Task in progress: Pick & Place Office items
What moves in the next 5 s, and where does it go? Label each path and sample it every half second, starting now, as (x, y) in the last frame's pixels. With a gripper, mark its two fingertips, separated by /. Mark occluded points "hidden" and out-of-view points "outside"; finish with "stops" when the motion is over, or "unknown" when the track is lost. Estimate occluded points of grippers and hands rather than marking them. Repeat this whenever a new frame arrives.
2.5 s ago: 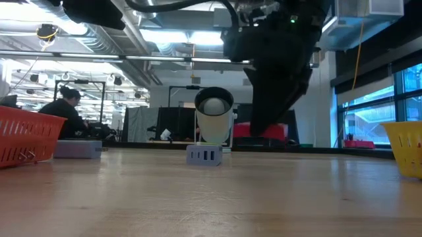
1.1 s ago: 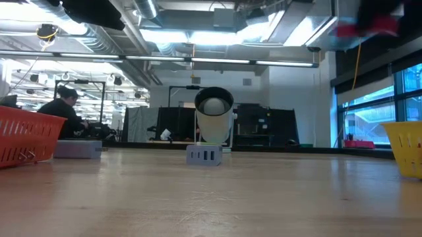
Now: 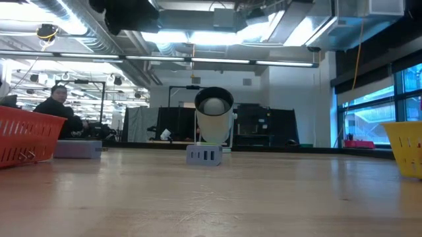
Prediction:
gray multi-port USB charger: (204, 155) (204, 155) (204, 155) (204, 155) (204, 155) (204, 155) (204, 155) (204, 155) (204, 155) (208, 152) (213, 148)
robot's left gripper: (158, 31)/(158, 18) (163, 36)/(165, 25) (163, 35)/(164, 24) (161, 38)/(161, 26) (159, 50)/(160, 41) (167, 57)/(170, 43) (184, 77)/(197, 61) (171, 120)/(193, 114) (190, 135)/(219, 127) (188, 151)/(217, 146) (194, 160)/(225, 154)
robot's right gripper: outside outside outside outside outside (317, 12)/(332, 19) outside/(309, 3) outside/(309, 1) stops

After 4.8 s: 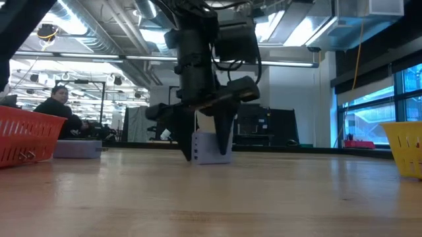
gray multi-port USB charger: (212, 148) (213, 148) (211, 146) (206, 87) (200, 9) hidden hidden (23, 38) (7, 65) hidden hidden
robot's left gripper: (190, 160)/(221, 154) (198, 160)/(224, 154) (205, 158)/(217, 155) (198, 120)/(206, 117) outside outside (80, 47)/(80, 41) (26, 51)/(13, 41) outside outside outside

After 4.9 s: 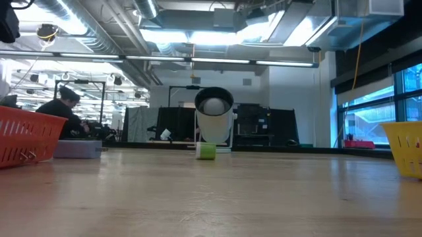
gray power adapter with prongs: (78, 149) (78, 149) (78, 149) (78, 149) (78, 149) (78, 149) (78, 149) (81, 149) (98, 135) (121, 72) (92, 51)
robot's left gripper: outside outside (50, 95)/(36, 94) (80, 106)/(72, 104) (68, 130)/(56, 127) (80, 136)/(69, 132) (78, 149)/(66, 147) (83, 156)/(69, 156) (99, 145)/(87, 143) (125, 95)/(117, 89) (86, 51)/(77, 37)

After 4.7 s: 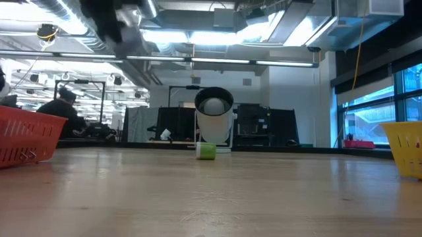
gray power adapter with prongs: (124, 40) (71, 58) (17, 76) (5, 93) (6, 97) (6, 99) (4, 102) stops
robot's left gripper: (124, 57)/(120, 46) (49, 64)/(36, 49) outside outside outside outside (26, 88)/(1, 75) (73, 76)/(60, 71) (114, 26)/(115, 16) (147, 69)/(150, 64) (176, 89)/(177, 84)

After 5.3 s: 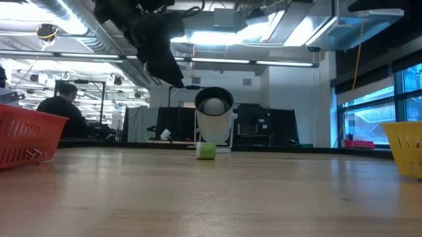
green and white cylinder: (206, 151) (206, 151) (206, 151) (206, 151) (206, 151) (206, 151) (205, 148) (194, 120) (136, 56) (63, 43) (18, 69)
robot's left gripper: (182, 87)/(181, 80) (189, 115)/(189, 110) (198, 132)/(198, 128) (198, 146)/(198, 144) (203, 152)/(203, 150) (204, 154)/(205, 152) (203, 154)/(203, 153) (197, 128)/(197, 126) (141, 55)/(138, 45) (62, 55)/(51, 43) (10, 79)/outside
robot's right gripper: outside/(348, 9) (348, 0)/(353, 17) (348, 2)/(354, 18) (348, 2)/(354, 18) (348, 1)/(353, 17) outside/(353, 17) outside/(353, 16) outside/(352, 15) outside/(350, 9) outside outside

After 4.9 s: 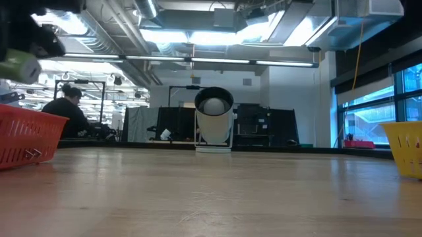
green and white cylinder: (18, 67) (17, 80) (9, 99) (3, 107) (1, 111) stops
red plastic basket: (26, 136) (26, 136) (25, 136) (19, 136) (15, 136) stops
robot's left gripper: (20, 76)/(2, 62) (8, 93)/outside (2, 115)/outside outside (1, 108)/outside (90, 59)/(79, 51) outside (151, 27)/(148, 18) (151, 44)/(149, 37) (149, 54)/(147, 48) (152, 70)/(149, 64)
robot's right gripper: outside outside outside outside outside outside outside outside/(352, 2) (365, 3)/(358, 21) (365, 32)/(359, 50) (365, 48)/(359, 62)

